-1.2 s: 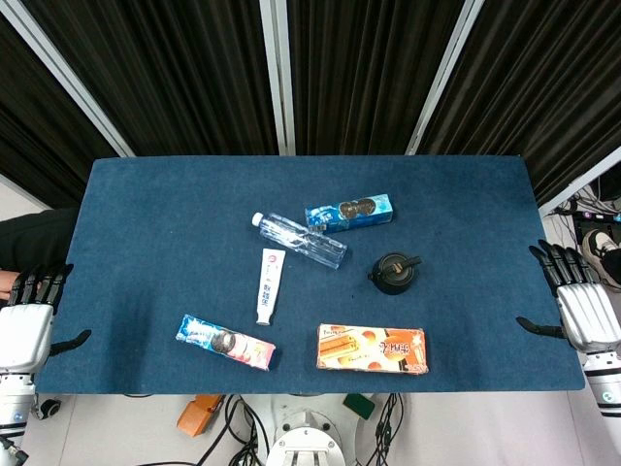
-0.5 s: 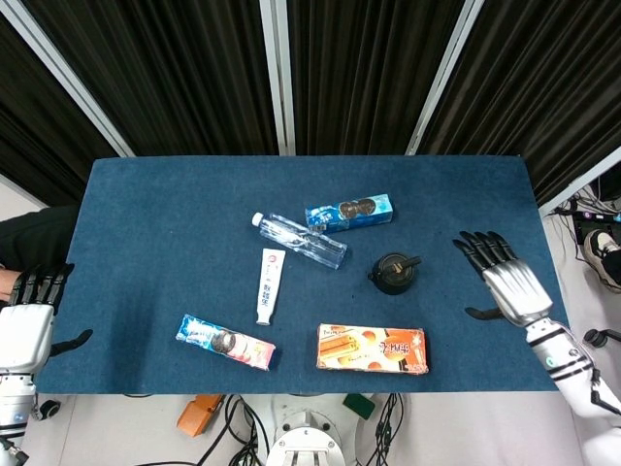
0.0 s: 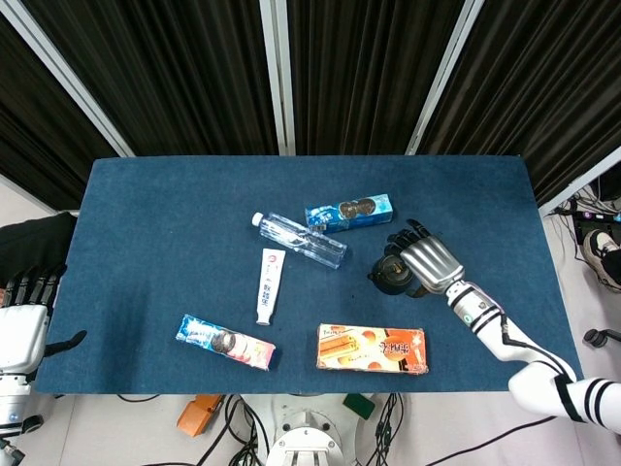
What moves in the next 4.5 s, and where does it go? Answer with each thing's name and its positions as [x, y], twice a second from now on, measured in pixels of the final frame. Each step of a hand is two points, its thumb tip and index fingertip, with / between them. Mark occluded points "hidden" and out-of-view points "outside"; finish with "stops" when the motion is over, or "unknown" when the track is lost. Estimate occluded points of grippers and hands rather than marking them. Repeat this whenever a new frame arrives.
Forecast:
small black teapot: [394, 273] [394, 273] [394, 273] [393, 274] [392, 278] [396, 282] [404, 275] [411, 279] [408, 275] [399, 273]
left robot hand: [84, 333]/[64, 267] [83, 334]/[60, 270] [81, 335]/[53, 274] [79, 334]/[48, 276] [78, 334]/[46, 276] [82, 333]/[52, 272] [83, 332]/[56, 270] [86, 332]/[63, 268] [88, 332]/[67, 267] [89, 333]/[68, 267]
right robot hand: [408, 293]/[386, 250] [408, 296]/[394, 257] [408, 300]/[396, 265] [405, 307]/[396, 273] [400, 307]/[396, 276] [397, 294]/[401, 273] [405, 288]/[411, 267] [409, 287]/[418, 270] [404, 282]/[413, 268] [385, 282]/[400, 268]

